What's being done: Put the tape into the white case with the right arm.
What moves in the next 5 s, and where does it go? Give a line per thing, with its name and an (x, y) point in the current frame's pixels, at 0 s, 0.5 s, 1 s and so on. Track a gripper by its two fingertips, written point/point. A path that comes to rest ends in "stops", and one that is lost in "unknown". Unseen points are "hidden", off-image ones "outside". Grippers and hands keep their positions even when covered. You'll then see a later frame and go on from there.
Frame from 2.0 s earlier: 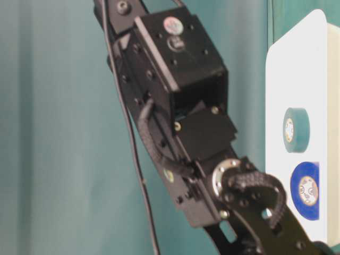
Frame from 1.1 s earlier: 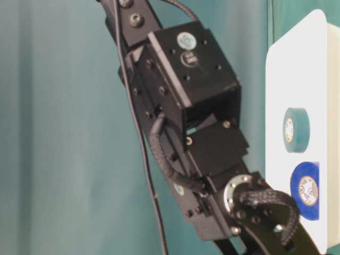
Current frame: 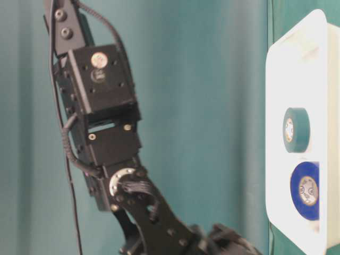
black tape roll: hidden hidden (273, 226) (278, 145) (284, 129) (307, 126) (314, 127) stops
robot's right gripper: outside outside (260, 226)/(258, 222) (267, 145)/(265, 142) (279, 124)/(277, 121) (288, 128)/(285, 122) (282, 118)/(271, 98) (270, 15)/(261, 8) outside outside outside

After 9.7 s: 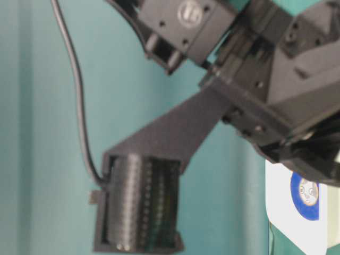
yellow tape roll: hidden (291, 181) (271, 147) (262, 125) (271, 94) (283, 80) (300, 80) stops
robot's right gripper: outside (291, 188)/(287, 184) (256, 142)/(254, 139) (252, 123)/(250, 120) (260, 88)/(258, 86) (267, 78)/(265, 75) (274, 84)/(263, 65) (278, 55)/(266, 38) outside outside outside

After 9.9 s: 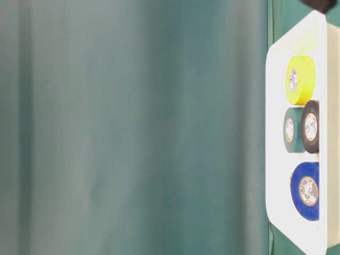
red tape roll: hidden hidden (338, 70) (316, 78) (293, 73) (294, 64) (316, 71) stops
robot's right gripper: outside outside outside (303, 85)/(299, 84) (276, 71)/(274, 69) (281, 64)/(278, 61) (293, 64)/(279, 53) (288, 64)/(275, 54) (263, 13)/(251, 9) outside outside

